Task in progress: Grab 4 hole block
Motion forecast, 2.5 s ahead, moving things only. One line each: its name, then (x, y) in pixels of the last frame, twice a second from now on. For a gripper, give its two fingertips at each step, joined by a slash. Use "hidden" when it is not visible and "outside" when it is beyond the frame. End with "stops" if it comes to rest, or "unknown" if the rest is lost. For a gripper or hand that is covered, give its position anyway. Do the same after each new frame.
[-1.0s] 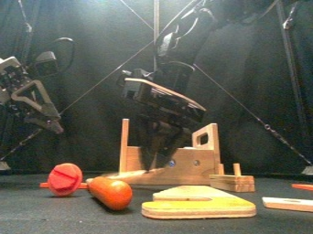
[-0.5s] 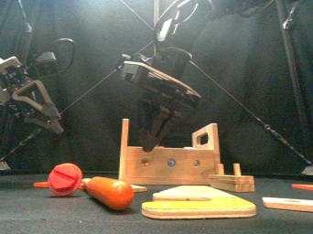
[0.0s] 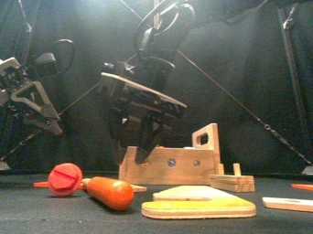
flat wooden block with holes: (113, 188) (113, 188) (114, 187) (121, 185) (130, 175) (135, 170)
right gripper: (118, 165)/(138, 164) (115, 180)/(139, 179) (113, 185)/(143, 186) (121, 184)/(141, 183) (130, 175)/(147, 173) (135, 170)/(151, 168)

